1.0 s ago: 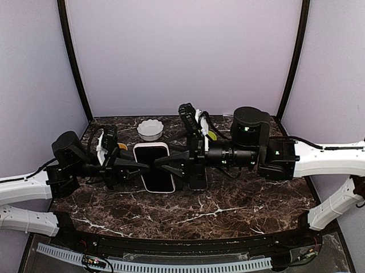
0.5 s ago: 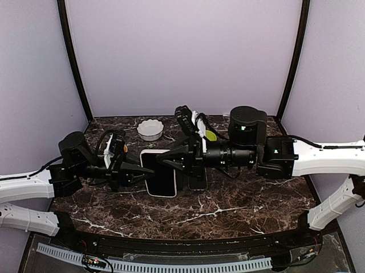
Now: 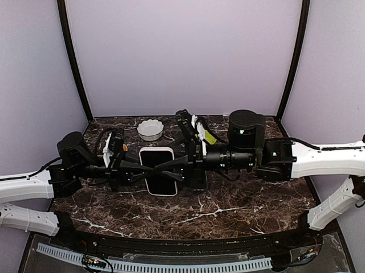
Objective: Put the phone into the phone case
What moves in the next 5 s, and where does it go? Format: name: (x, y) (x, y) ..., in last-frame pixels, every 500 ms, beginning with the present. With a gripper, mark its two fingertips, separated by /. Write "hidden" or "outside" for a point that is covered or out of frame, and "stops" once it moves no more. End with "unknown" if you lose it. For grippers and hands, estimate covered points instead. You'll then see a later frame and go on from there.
phone in pale pink case: (158, 171) (158, 163) (206, 151) (221, 171) (221, 171) (223, 173) stops
robot's left gripper: (154, 167)/(154, 169) (152, 159)/(151, 163) (143, 133)/(160, 146) (142, 135)/(159, 149) (142, 135)/(160, 149) (142, 135)/(160, 150) (142, 135)/(160, 150) (124, 127)/(145, 136) (77, 134)/(100, 134) (79, 147)/(100, 148) (79, 147)/(99, 147)
robot's right gripper: (155, 170)/(161, 152) (165, 177)/(166, 175) (218, 162)/(219, 162) (224, 177)/(225, 177) (224, 175)/(225, 176) (228, 172)/(233, 174) (232, 159)/(249, 164) (268, 135)/(288, 140) (290, 146)/(308, 154) (291, 144)/(309, 151) (282, 138)/(300, 142)

